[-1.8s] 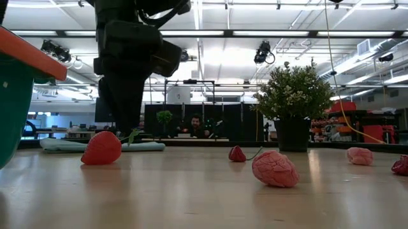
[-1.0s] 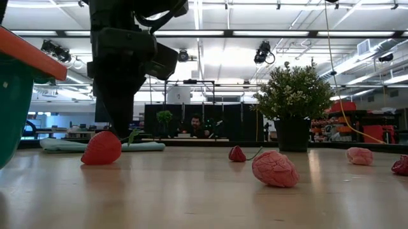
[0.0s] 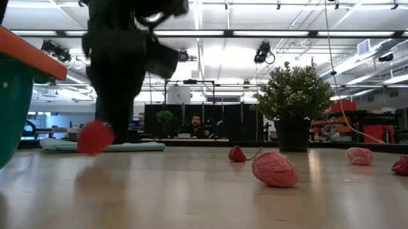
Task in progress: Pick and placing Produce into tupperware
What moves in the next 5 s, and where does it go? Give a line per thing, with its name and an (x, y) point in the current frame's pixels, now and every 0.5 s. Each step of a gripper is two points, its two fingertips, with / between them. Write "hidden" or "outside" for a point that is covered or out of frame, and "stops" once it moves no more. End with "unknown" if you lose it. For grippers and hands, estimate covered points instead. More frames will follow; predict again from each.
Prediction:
red strawberry with leafy stem: (96, 137) (74, 24) (1, 132) hidden hidden hidden hidden hidden hidden hidden hidden
dark red fruit with stem: (238, 155) (238, 155) (238, 155) (238, 155) (238, 155) (238, 155) (238, 155) (227, 148) hidden hidden hidden
robot's left gripper: (122, 139)/(122, 139) (102, 25)/(102, 25) (36, 41)/(21, 26) (106, 11)/outside (125, 6)/outside (125, 4)/outside (125, 3)/outside outside outside outside outside
robot's right gripper: outside/(320, 5) outside/(320, 4) outside/(319, 3) outside/(293, 8) (219, 93)/(231, 93) (222, 135)/(236, 133) (224, 155)/(239, 152) (228, 157)/(232, 156) outside outside outside

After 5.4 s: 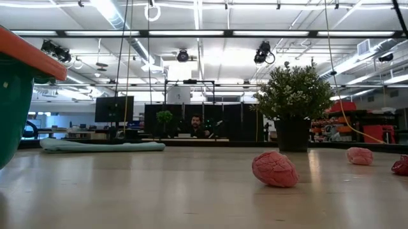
pink wrinkled fruit: (275, 169) (275, 169) (275, 169) (275, 168) (265, 165) hidden hidden hidden hidden hidden hidden
robot's left gripper: outside outside outside outside outside outside outside outside outside outside (275, 47)/(287, 31)
robot's right gripper: outside outside (215, 78)/(240, 90) (264, 183)/(284, 167) (265, 192)/(267, 190) outside outside outside outside outside outside

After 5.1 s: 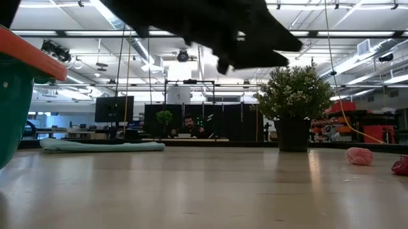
pink wrinkled fruit: (360, 156) (360, 156) (360, 156) (360, 156) (360, 156) (356, 149) (342, 127) (117, 39) hidden (2, 124) (2, 124)
robot's left gripper: (287, 58)/(301, 42) (339, 99)/(365, 88) (333, 110)/(357, 103) (348, 125)/(375, 122) (352, 152)/(382, 152) (350, 157)/(362, 158) (336, 129)/(337, 129) (112, 18)/(110, 15) outside outside (41, 19)/(21, 6)

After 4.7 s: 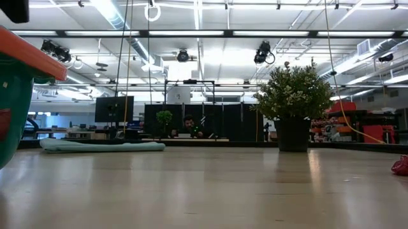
robot's left gripper: (10, 18)/outside (57, 24)/(43, 13) (73, 30)/(63, 22) (73, 30)/(65, 23) (72, 29)/(66, 24) outside outside outside outside outside (390, 131)/outside
robot's right gripper: outside outside outside outside outside (399, 76)/(399, 79) outside outside outside/(210, 6) outside outside

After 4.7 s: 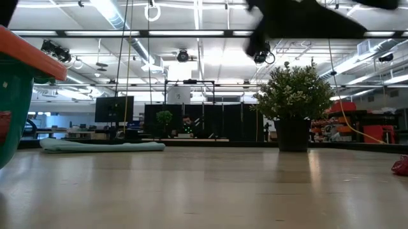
dark red wrinkled fruit: (402, 166) (402, 166) (402, 166) (402, 166) (402, 166) hidden hidden (298, 34) hidden hidden hidden
robot's left gripper: (366, 27)/outside (381, 153)/outside (388, 146)/outside (394, 147)/outside (397, 166)/outside outside (387, 100)/(387, 100) outside outside outside outside

